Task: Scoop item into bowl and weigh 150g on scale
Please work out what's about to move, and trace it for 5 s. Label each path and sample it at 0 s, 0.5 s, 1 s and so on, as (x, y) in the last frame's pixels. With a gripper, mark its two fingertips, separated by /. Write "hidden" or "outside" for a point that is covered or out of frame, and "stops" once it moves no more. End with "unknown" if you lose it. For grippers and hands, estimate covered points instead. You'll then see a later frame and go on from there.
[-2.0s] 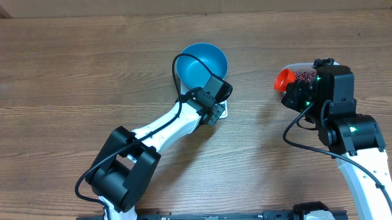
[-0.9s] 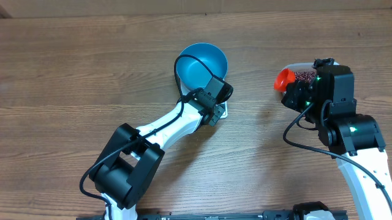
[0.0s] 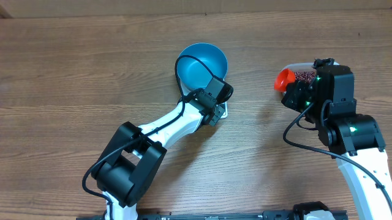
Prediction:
robot's left gripper: (209, 106)/(209, 106) (209, 106)/(209, 106) (208, 106)/(209, 106) (203, 113)/(204, 113) (182, 99)/(210, 115) (157, 102)/(187, 115) (155, 104)/(185, 119) (163, 101)/(193, 117) stops

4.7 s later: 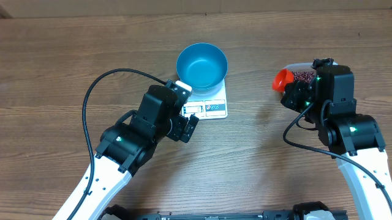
orange measuring scoop: (286, 84) (286, 84) (296, 85) (310, 81) (316, 78) (317, 78) (320, 78) (318, 80) (315, 81) (311, 82) (307, 83)
robot's right gripper: (290, 89)/(290, 89) (290, 89)/(290, 89) (300, 92)/(300, 92) (317, 89)/(317, 89) (315, 84)/(315, 84) (316, 84)/(316, 84) (321, 84)/(321, 84) (319, 85)/(319, 85) (318, 86)/(318, 86) (310, 90)/(310, 90) (306, 90)/(306, 90)

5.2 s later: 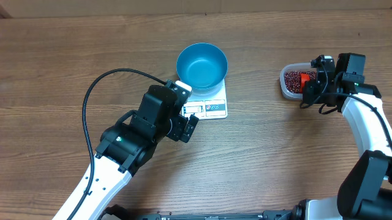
orange measuring scoop: (305, 84) (303, 84) (303, 84) (304, 84) (304, 84) (303, 84) (304, 83) (310, 81) (308, 79) (306, 76) (300, 73)
portion of red beans: (298, 79) (298, 79) (298, 79) (298, 79) (298, 79) (298, 79) (299, 79) (305, 77) (303, 74) (301, 72) (295, 68)
robot's right gripper: (305, 90)/(305, 90) (302, 90)/(302, 90) (304, 91)/(304, 91) (304, 94)/(304, 94) (304, 93)/(304, 93) (303, 95)/(303, 95) (307, 92)/(307, 92) (315, 91)/(315, 91) (313, 91)/(313, 91) (313, 89)/(313, 89) (312, 86)/(312, 86)

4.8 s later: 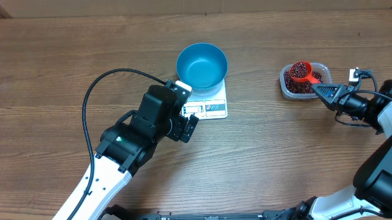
orange measuring scoop: (304, 74) (293, 70) (262, 67) (232, 62) (216, 58) (215, 56) (214, 57) (213, 58) (213, 57) (214, 56) (216, 55)
portion of red beans: (299, 70) (287, 66) (255, 64) (227, 60) (211, 55) (209, 54) (206, 61) (203, 69) (201, 74) stops
robot's right gripper: (312, 87)/(312, 87) (301, 84)/(301, 84) (271, 79)/(271, 79) (243, 73)/(243, 73) (229, 67)/(229, 67) (227, 67)/(227, 67) (226, 68)/(226, 68) (226, 69)/(226, 69) (229, 66)/(229, 66) (230, 65)/(230, 65) (233, 64)/(233, 64)

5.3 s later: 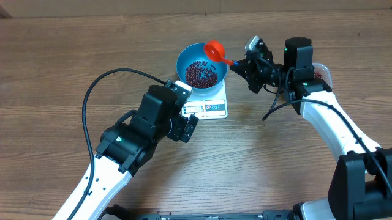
orange measuring scoop: (218, 54) (239, 45) (290, 65) (312, 73) (312, 77) (312, 79) hidden hidden hidden hidden (315, 79)
robot's right gripper: (233, 66)/(233, 66) (252, 60)/(252, 60) (291, 78)/(291, 78) (307, 86)/(307, 86) (305, 89)/(305, 89) (304, 88)/(306, 89) (305, 87)/(305, 87) (306, 86)/(306, 86) (307, 86)/(307, 86) (312, 85)/(312, 85) (314, 89)/(314, 89)

